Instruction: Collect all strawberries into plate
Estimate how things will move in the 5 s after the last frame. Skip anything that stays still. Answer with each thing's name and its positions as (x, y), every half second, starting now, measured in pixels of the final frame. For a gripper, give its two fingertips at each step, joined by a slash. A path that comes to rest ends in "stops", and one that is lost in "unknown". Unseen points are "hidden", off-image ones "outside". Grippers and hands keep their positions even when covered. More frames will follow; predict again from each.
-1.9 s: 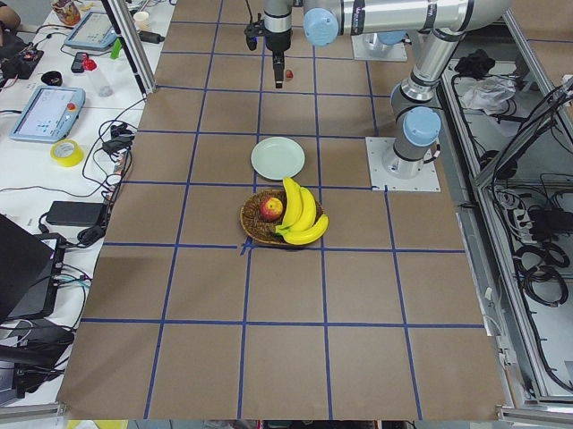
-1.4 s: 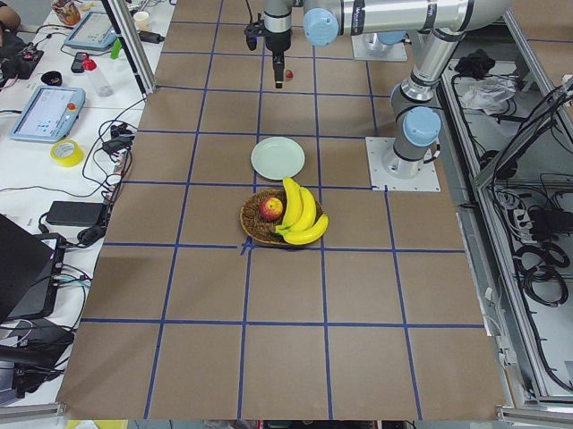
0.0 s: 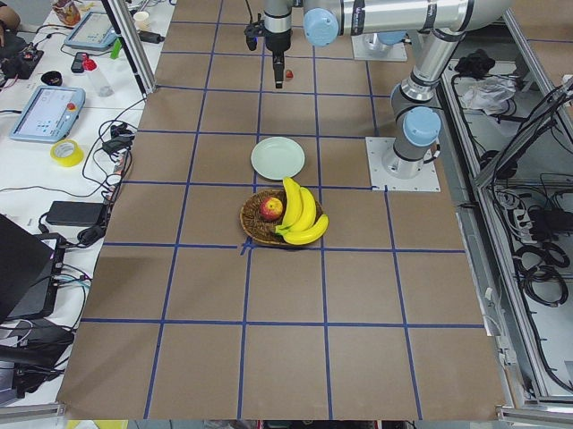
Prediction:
robot's right gripper: outside outside outside outside outside outside outside outside (266, 35)/(268, 24) (276, 73)/(278, 60) (282, 80)/(285, 67)

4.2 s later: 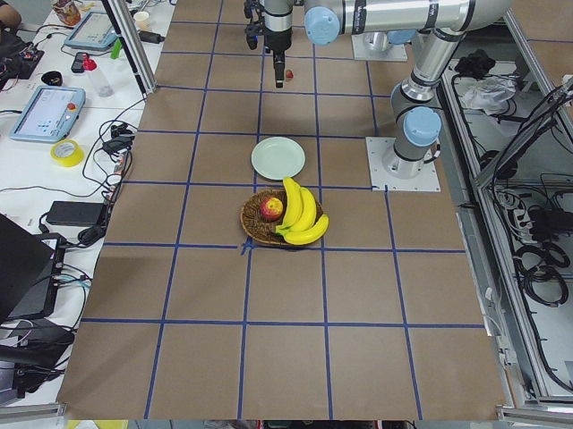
red strawberry: (289, 74) (289, 74) (289, 74) (289, 74) (289, 74) hidden hidden hidden (288, 111) stops
robot's right gripper: (268, 56)/(270, 45) (280, 78)/(282, 65) (285, 81)/(288, 68) (287, 82)/(289, 72) (286, 81)/(287, 75) (279, 76)/(280, 71) (281, 90)/(282, 86) (289, 112)/(290, 107) (290, 115)/(290, 110) (286, 111)/(287, 100) (269, 72)/(273, 59)

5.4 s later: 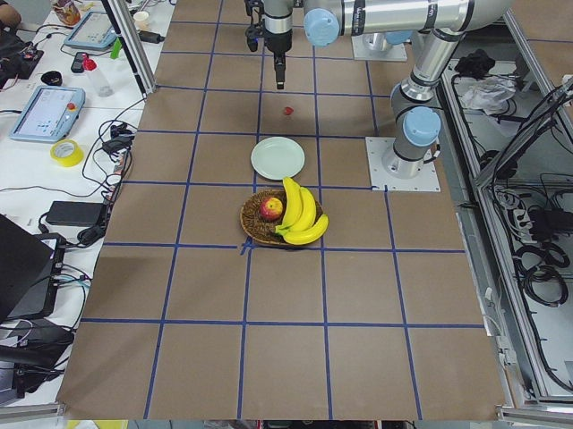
robot's right gripper: (266, 50)/(265, 36) (272, 39)/(264, 28) (282, 37)/(272, 29) (290, 45)/(281, 37) (291, 47)/(284, 42) (286, 45)/(283, 42) (276, 48)/(274, 45) (277, 77)/(277, 73) (284, 93)/(285, 89) (285, 101)/(286, 97) (281, 92)/(283, 80)

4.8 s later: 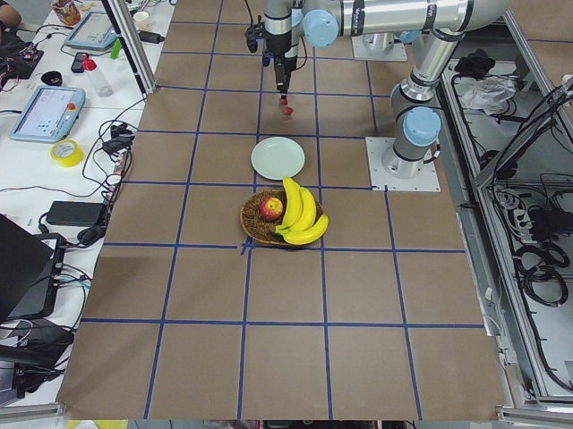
robot's right gripper: (284, 101)/(286, 92) (278, 69)/(279, 57) (276, 42)/(277, 32) (284, 38)/(280, 28) (289, 36)/(283, 26) (293, 39)/(287, 30) (290, 40)/(285, 32) (289, 40)/(286, 34) (286, 39)/(285, 35) (279, 45)/(278, 41) (273, 78)/(274, 73)

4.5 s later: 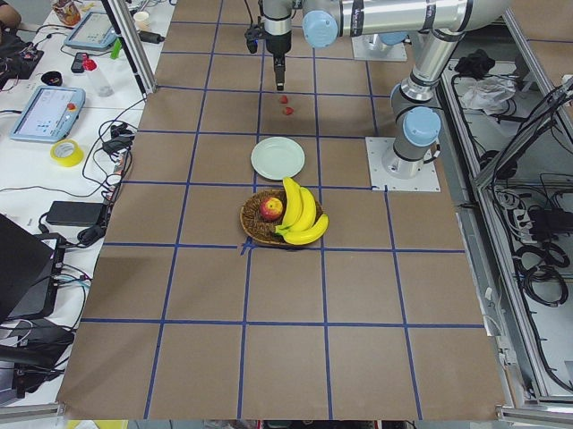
red strawberry with green top: hidden hidden hidden (273, 101) (270, 106) (266, 112) stops
robot's left gripper: (280, 91)/(279, 74) (280, 91)/(279, 74) (280, 91)/(279, 74) (280, 91)/(279, 74) (280, 91)/(279, 74) (281, 91)/(279, 75) (281, 93)/(279, 76) (269, 98)/(269, 81) (265, 106)/(266, 89) (266, 113)/(268, 96) (266, 119)/(268, 103)
robot's right gripper: (279, 45)/(278, 41) (273, 77)/(273, 72) (272, 100)/(273, 96) (272, 106)/(274, 101) (271, 100)/(275, 89) (260, 48)/(264, 35) (248, 6)/outside outside outside outside outside

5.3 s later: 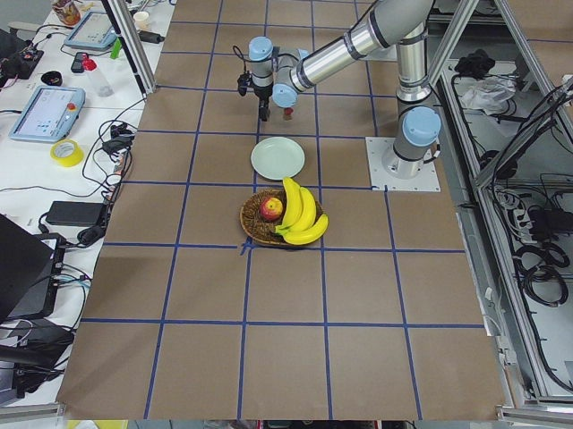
red strawberry with green top: (266, 113) (266, 114) (266, 115) (266, 126) (266, 136) (269, 145) (279, 151) (288, 156) stops
robot's left gripper: (264, 122)/(266, 106) (264, 123)/(266, 108) (264, 120)/(265, 114) (257, 118)/(257, 112) (261, 138)/(261, 132) (273, 161)/(273, 154) (275, 166)/(275, 158) (269, 157)/(269, 138) (269, 129)/(272, 112) (278, 112)/(280, 95) (285, 117)/(287, 100)

